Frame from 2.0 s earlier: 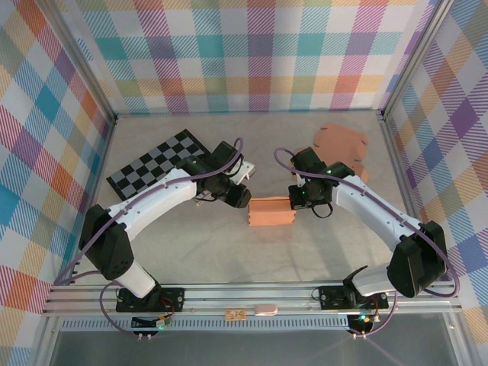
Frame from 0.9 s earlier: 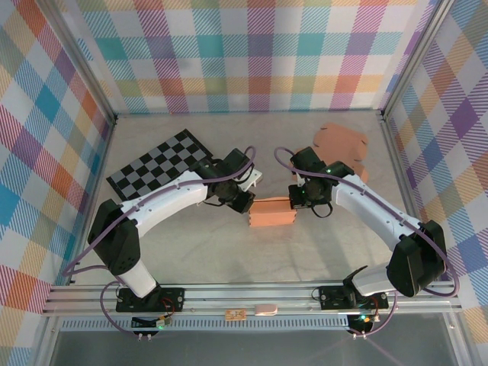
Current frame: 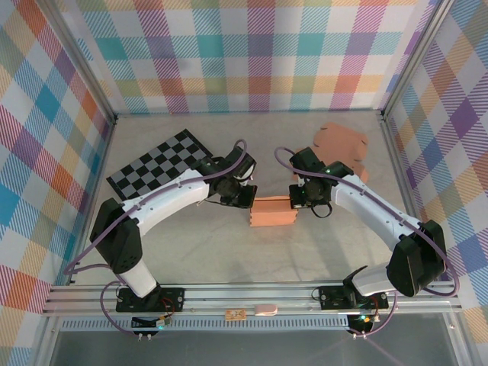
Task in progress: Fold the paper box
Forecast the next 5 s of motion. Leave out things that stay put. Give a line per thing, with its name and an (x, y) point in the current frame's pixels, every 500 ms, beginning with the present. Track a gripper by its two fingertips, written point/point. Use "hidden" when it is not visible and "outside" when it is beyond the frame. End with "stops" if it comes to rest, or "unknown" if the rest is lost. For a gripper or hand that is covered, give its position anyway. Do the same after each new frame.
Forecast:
robot's left gripper: (250, 204)/(250, 204) (252, 204)/(252, 204) (253, 206)/(253, 206) (252, 208)/(252, 208) (252, 209)/(252, 209) (253, 210)/(253, 210) (253, 209)/(253, 209) (251, 210)/(255, 209) (250, 204)/(258, 200) (248, 214)/(255, 207) (248, 216)/(255, 210)
robot's right gripper: (298, 202)/(298, 202) (299, 202)/(300, 202) (300, 202)/(300, 202) (300, 203)/(300, 203) (296, 202)/(304, 202) (290, 190)/(304, 202) (296, 198)/(303, 217) (297, 202)/(300, 214) (297, 203)/(300, 214) stops

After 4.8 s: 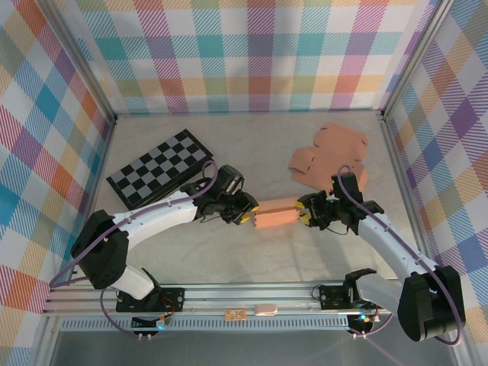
folded salmon paper box: (277, 213) (278, 213) (279, 213) (281, 213) (281, 213) (281, 213) (279, 212) (277, 209) (262, 181) (248, 156) (246, 157)
robot's left gripper: (249, 215)/(255, 208) (249, 216)/(255, 211) (250, 215)/(255, 210) (251, 202)/(260, 193) (247, 176)/(256, 172) (225, 197)/(234, 198) (205, 211)/(214, 217) (193, 210)/(205, 219) (190, 208)/(203, 216) (184, 198)/(199, 204) (184, 195)/(198, 201)
robot's right gripper: (297, 205)/(300, 215) (298, 210)/(301, 218) (298, 210)/(301, 217) (304, 194)/(309, 207) (291, 194)/(297, 216) (282, 198)/(285, 219) (276, 200)/(279, 217) (273, 201)/(276, 214) (261, 177)/(264, 188) (249, 151)/(252, 161) (245, 153)/(248, 166)

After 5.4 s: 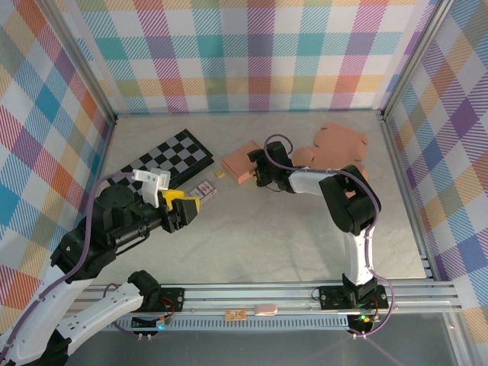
unfolded salmon paper box blank: (332, 162) (332, 162) (332, 162) (332, 162) (332, 162) (332, 162) (337, 154) (329, 154) (318, 156) (311, 159) (313, 160)
robot's left gripper: (185, 194)/(199, 199) (190, 188)/(206, 193) (236, 189)/(248, 188) (252, 193)/(263, 191) (252, 193)/(263, 191) (251, 192)/(262, 191) (249, 190)/(262, 189) (253, 174)/(270, 165) (262, 160)/(275, 147) (267, 167)/(283, 190) (280, 164)/(291, 187)
robot's right gripper: (249, 158)/(254, 174) (276, 126)/(283, 142) (350, 171)/(358, 186) (358, 186)/(357, 202) (356, 183)/(354, 196) (352, 182)/(350, 191) (352, 177)/(352, 177) (350, 168)/(350, 168) (345, 162)/(345, 162) (341, 158)/(341, 158) (340, 159)/(340, 160)

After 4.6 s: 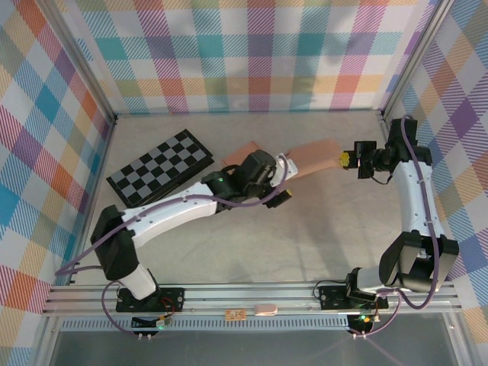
unfolded salmon paper box blank: (310, 159) (314, 160) (318, 160) (314, 166) (298, 181) (281, 197) (279, 201) stops
robot's left gripper: (272, 166)/(286, 191) (282, 163)/(291, 182) (288, 175)/(289, 175) (281, 158)/(282, 158) (259, 190)/(259, 190) (254, 187)/(255, 187) (256, 186)/(257, 186) (240, 182)/(258, 197) (234, 186)/(248, 195) (247, 192)/(247, 192) (248, 192)/(248, 192)
robot's right gripper: (341, 159)/(341, 159) (339, 159)/(339, 160) (341, 149)/(341, 160) (371, 90)/(373, 112) (331, 125)/(337, 143) (288, 155)/(294, 172) (280, 160)/(282, 167) (287, 164)/(287, 164) (287, 161)/(287, 162) (287, 159)/(288, 163) (272, 158)/(278, 169)

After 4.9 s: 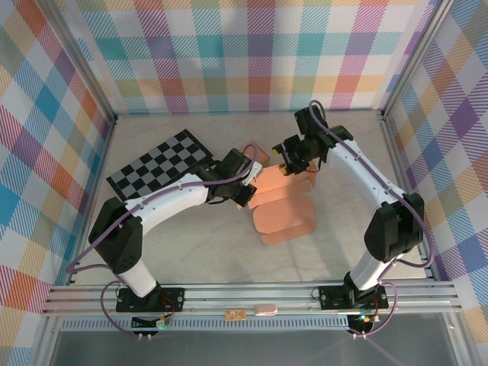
robot's left gripper: (248, 193)/(248, 193) (248, 190)/(249, 191) (249, 191)/(250, 191) (247, 191)/(247, 191) (247, 191)/(248, 191) (246, 191)/(247, 192) (240, 189)/(251, 193) (230, 160)/(242, 159) (247, 168)/(258, 163) (251, 175)/(262, 171) (257, 180)/(268, 176)

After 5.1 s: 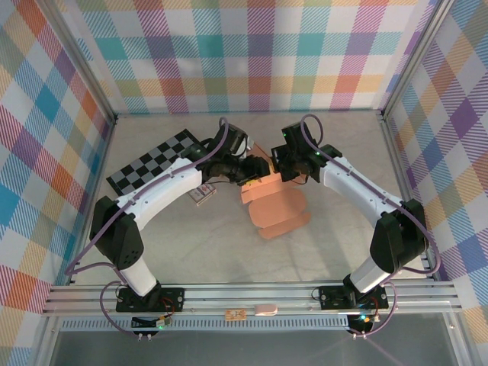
unfolded salmon paper box blank: (274, 199) (280, 191) (284, 187) (284, 187) (287, 191) (286, 190) (285, 190) (285, 190) (285, 190) (285, 191) (288, 196)
robot's left gripper: (258, 178)/(268, 174) (250, 164)/(260, 159) (230, 187)/(234, 181) (249, 184)/(253, 176) (251, 188)/(255, 180) (250, 191)/(254, 183) (245, 190)/(248, 181) (252, 185)/(255, 176) (259, 189)/(262, 182) (259, 193)/(263, 186) (243, 209)/(251, 202)
robot's right gripper: (273, 163)/(273, 164) (281, 159)/(281, 160) (299, 156)/(299, 156) (299, 156)/(298, 157) (300, 158)/(300, 158) (300, 159)/(300, 159) (300, 159)/(300, 160) (299, 158)/(299, 159) (299, 156)/(299, 156) (299, 157)/(299, 157) (291, 160)/(291, 160)

